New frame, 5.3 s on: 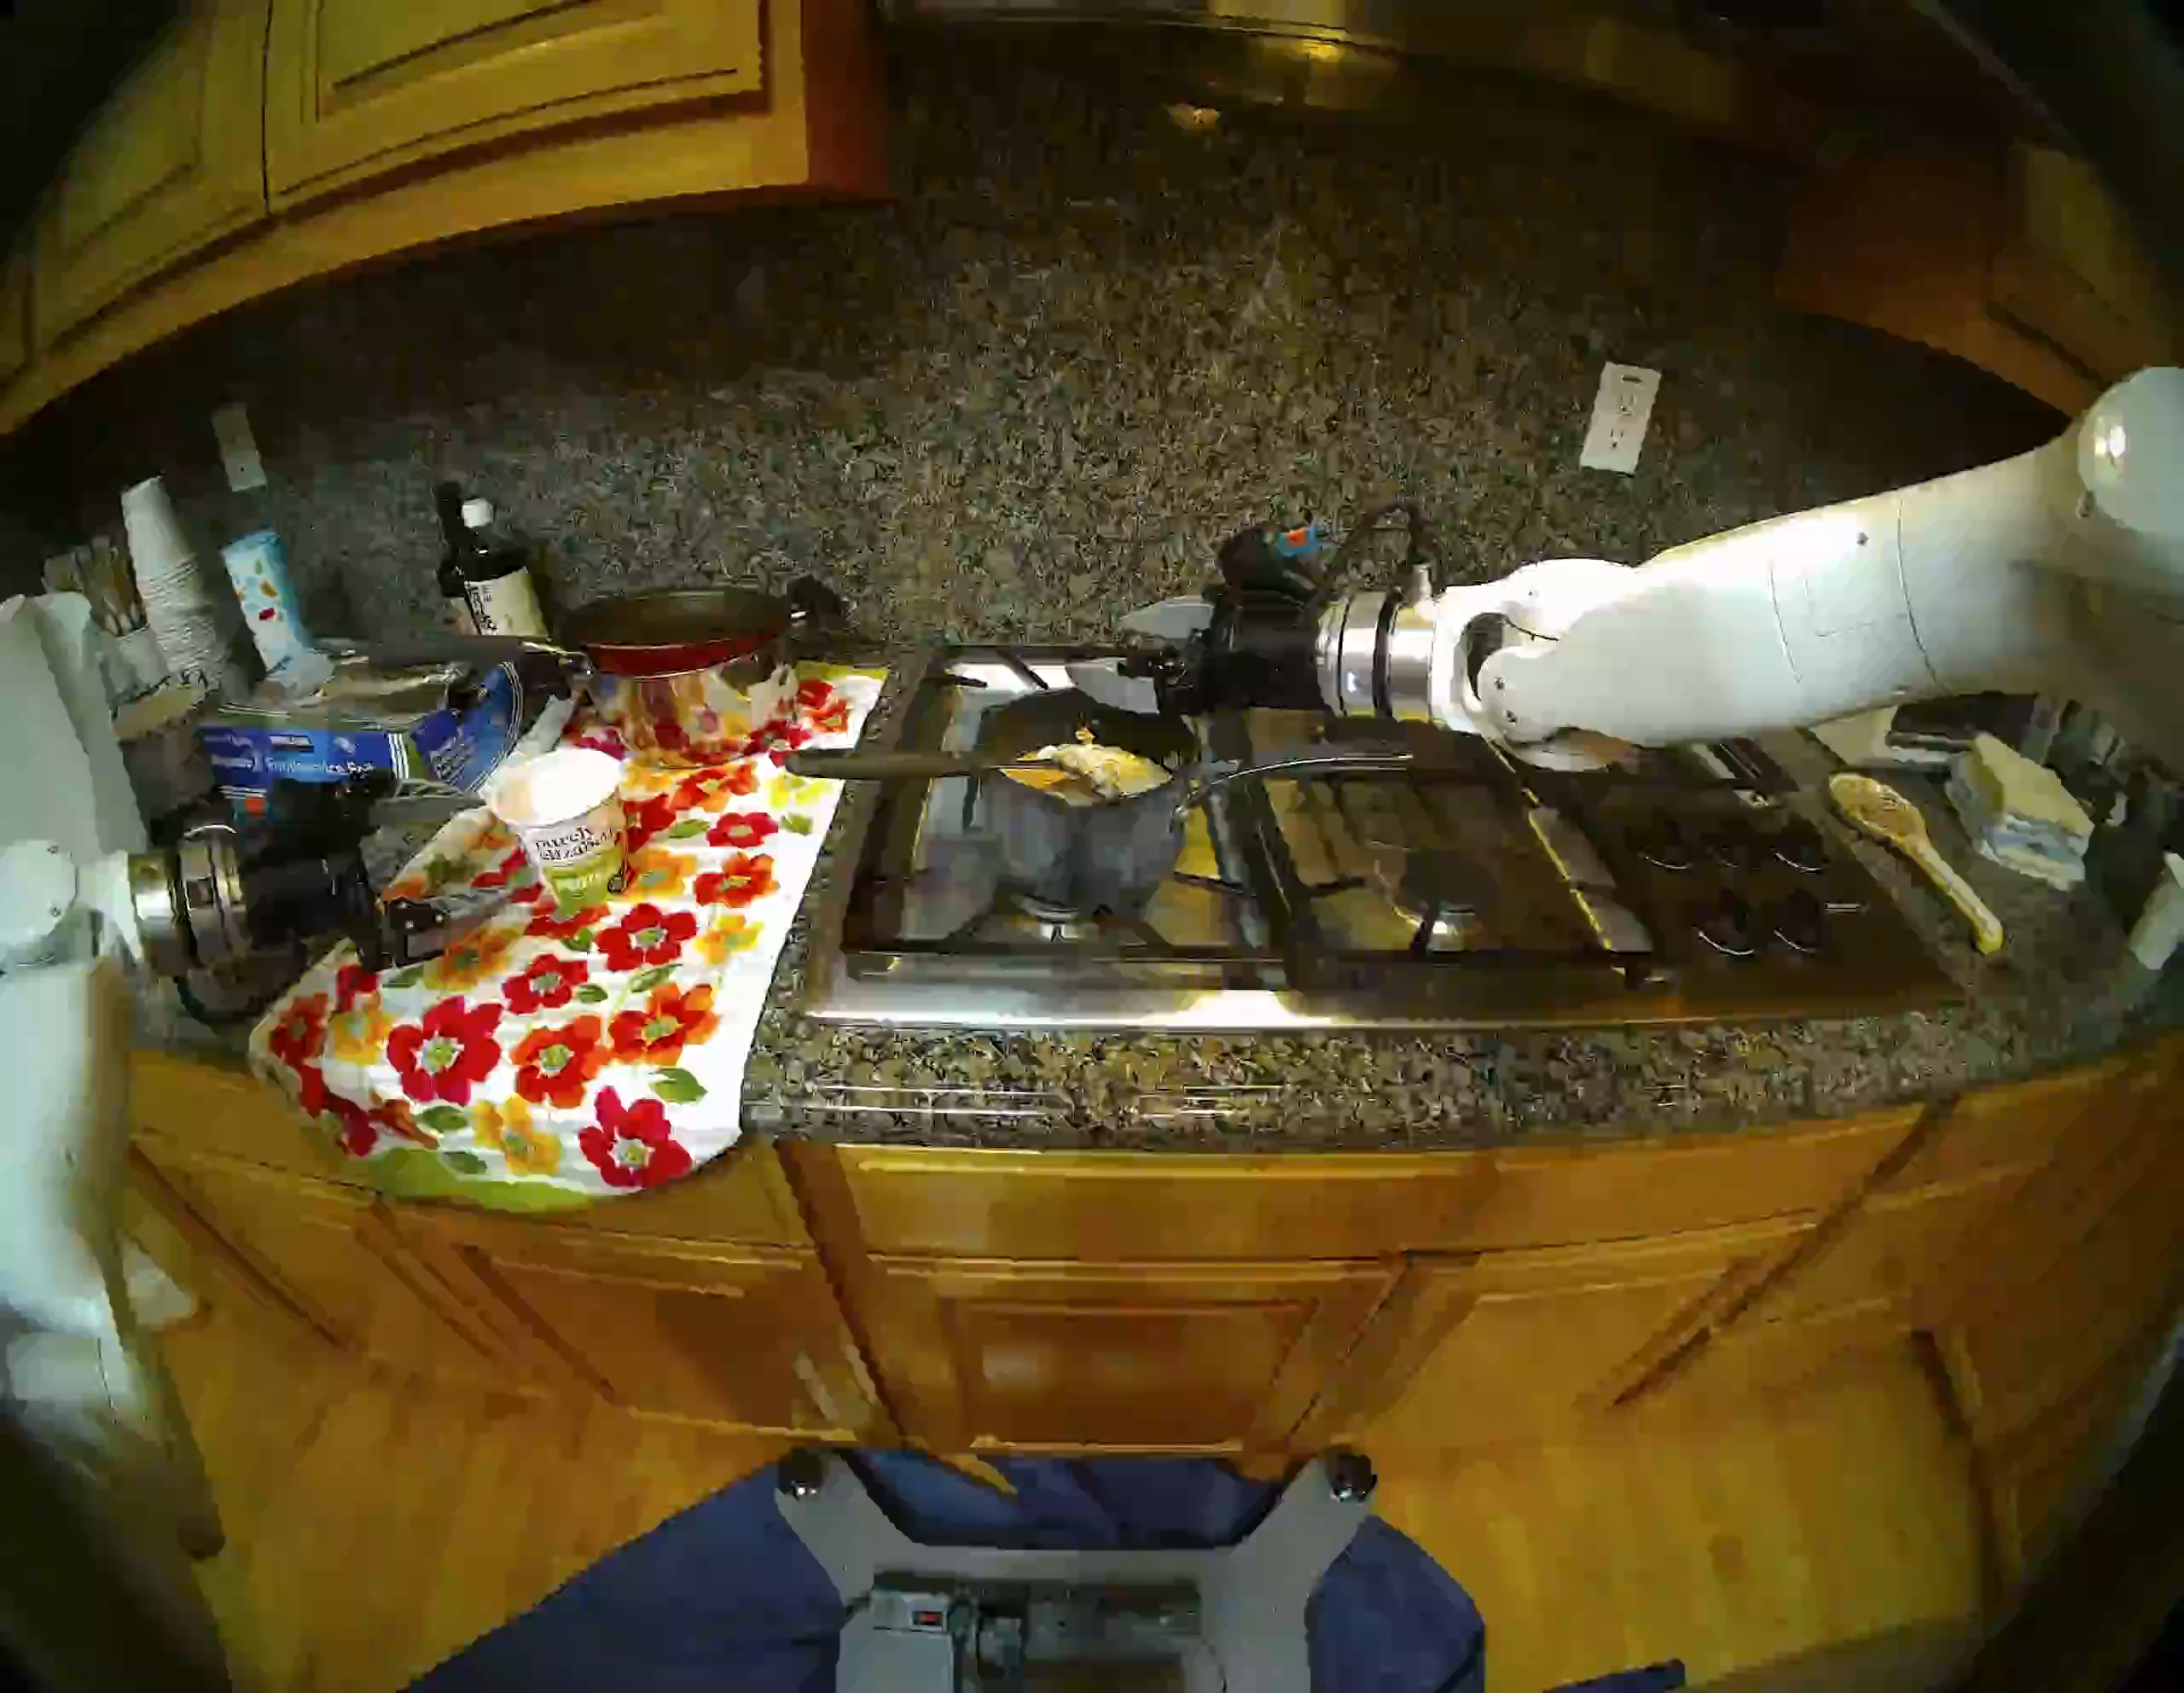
robot's right gripper: [1169, 623]/[1121, 670] [1164, 599]/[1110, 649] [1169, 614]/[1114, 680] [1153, 612]/[1094, 691] [1133, 632]/[1073, 729] [1103, 662]/[1045, 774] [1052, 662]/[995, 783] [1009, 691]/[955, 814] [994, 701]/[945, 819] [988, 699]/[941, 812] [965, 734]/[963, 739]

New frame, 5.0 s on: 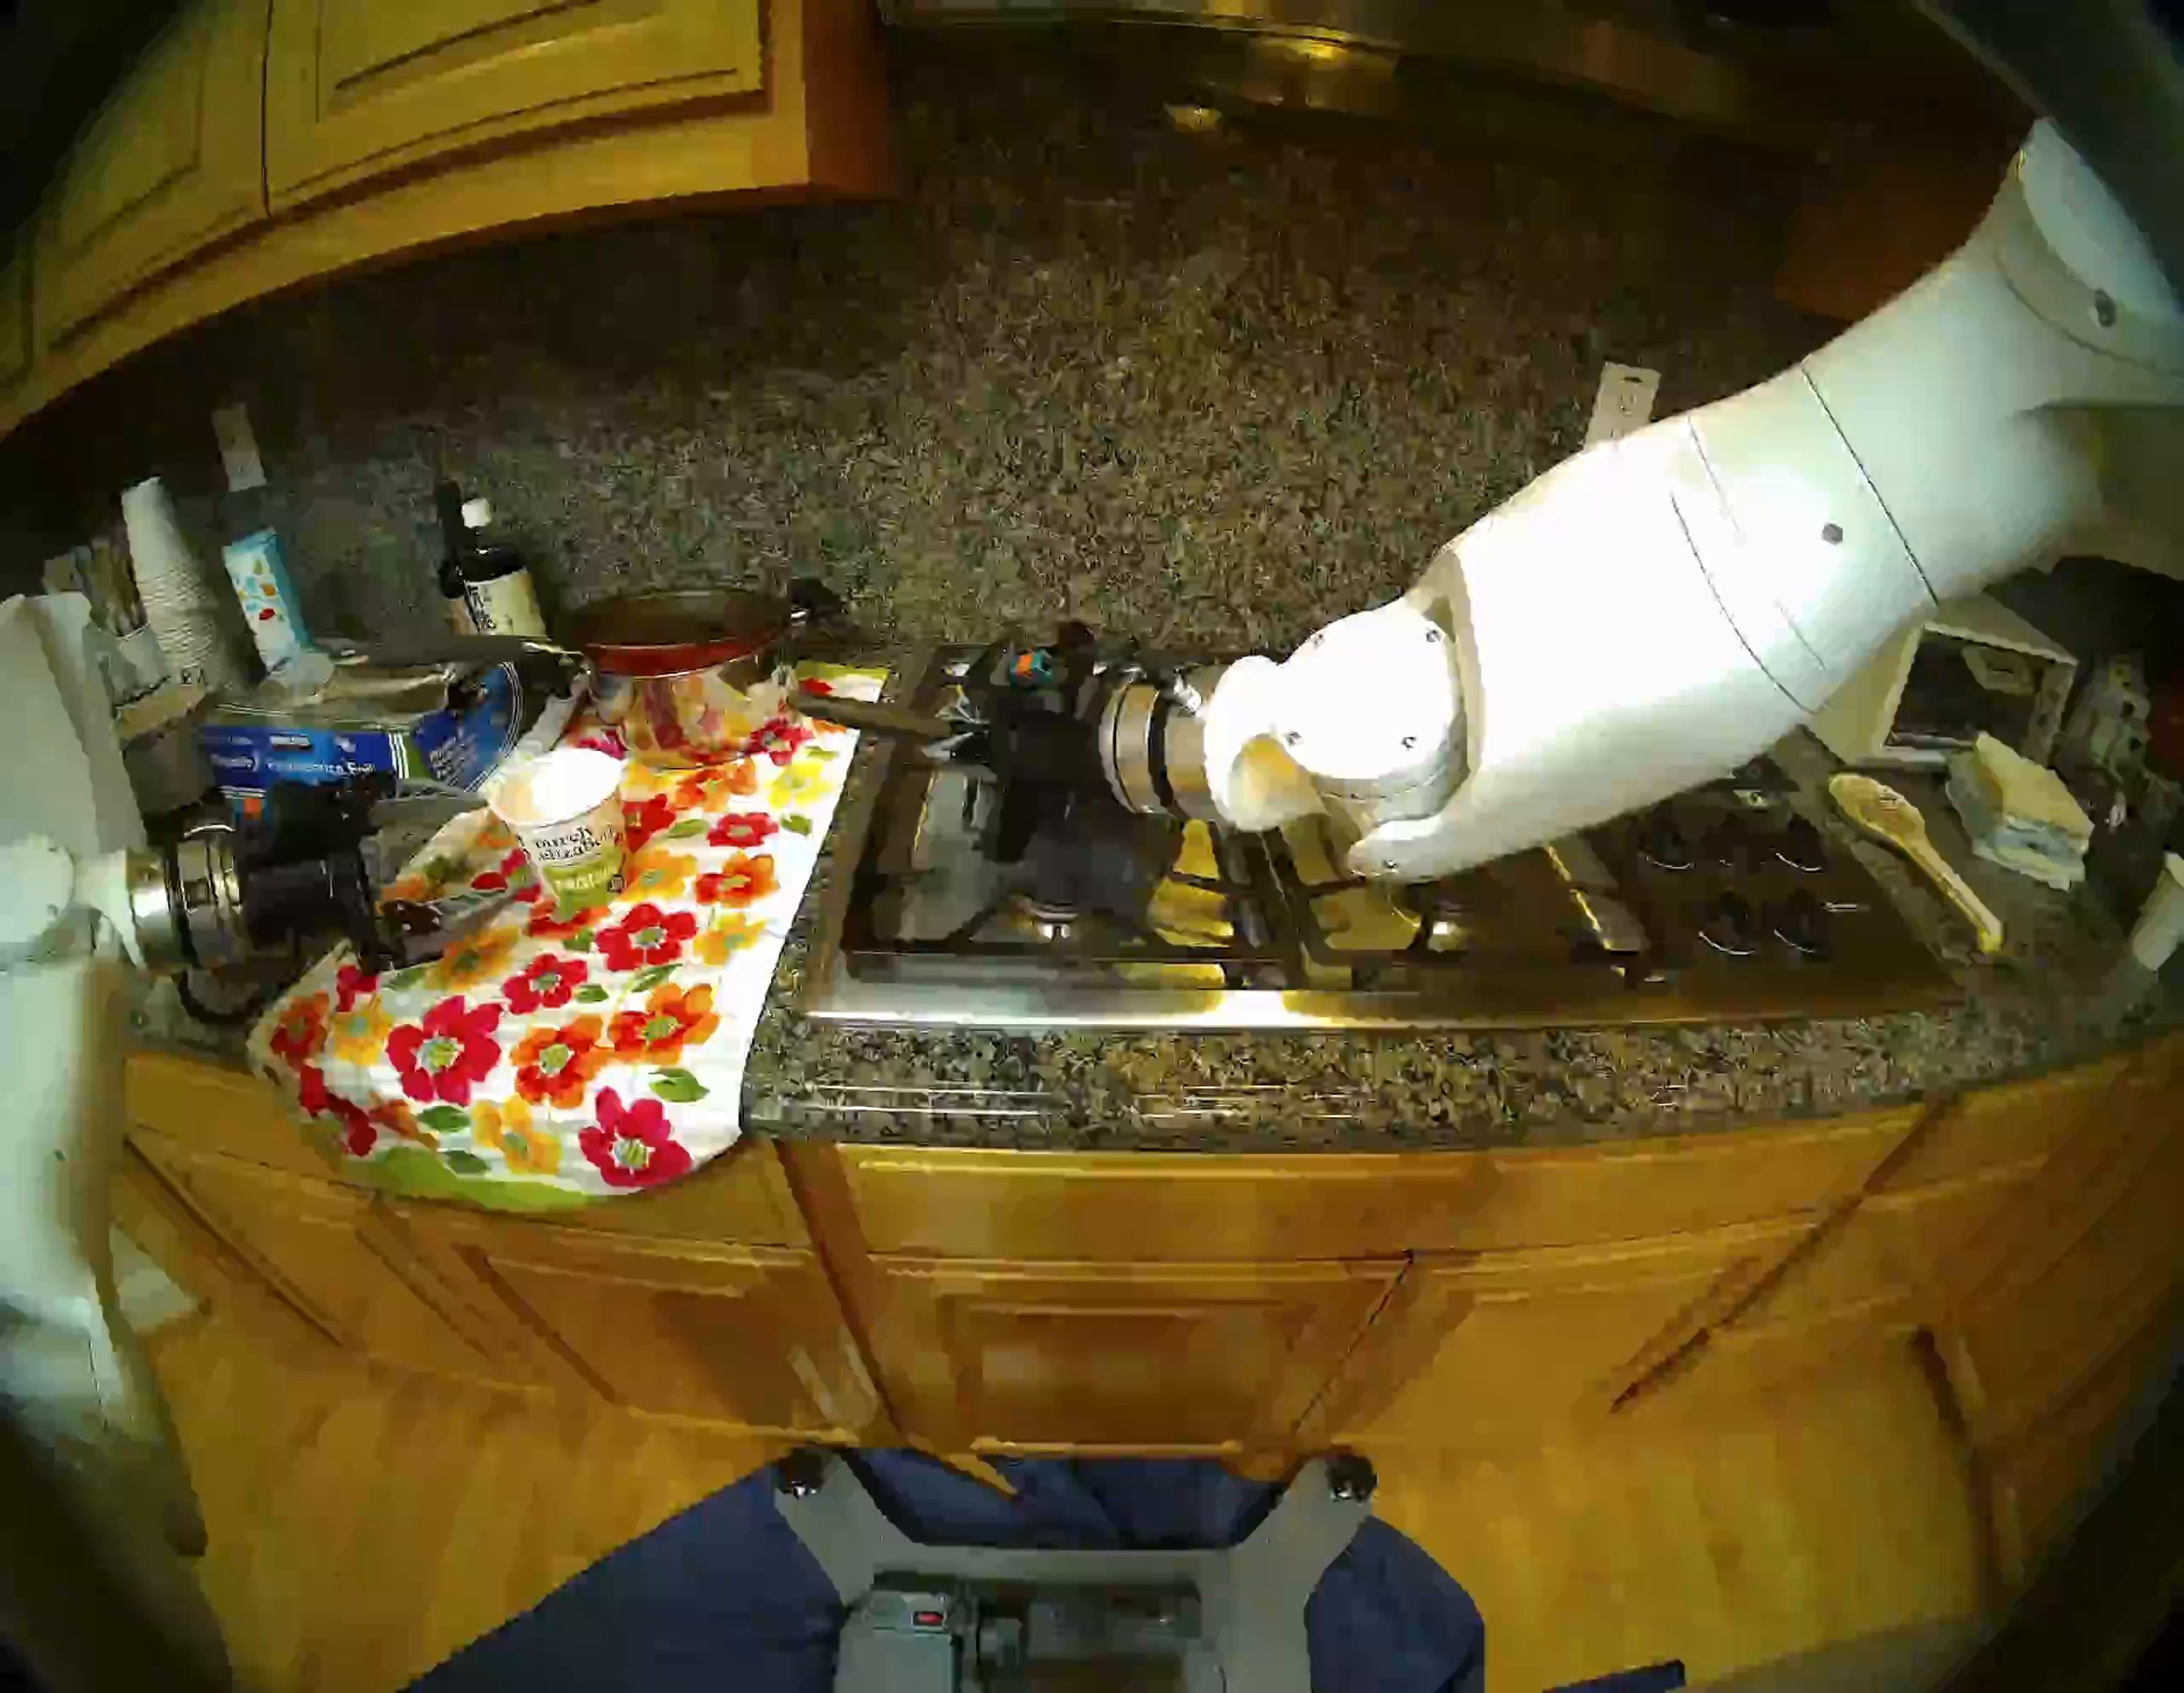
black-handled spoon: [932, 737] [975, 705] [1018, 674] [1061, 642] [1028, 635] [996, 629] [984, 627] [1003, 634] [1039, 633] [1065, 634] [1041, 642]
robot's right gripper: [965, 734]/[963, 739] [978, 697]/[976, 702] [1055, 624]/[1053, 627] [1073, 633]/[1071, 635] [1037, 603]/[1034, 605] [998, 573]/[995, 574] [972, 602]/[970, 604] [1004, 611]/[1002, 612] [1042, 613]/[1041, 615] [1088, 626]/[1086, 628] [1041, 640]/[1039, 642]

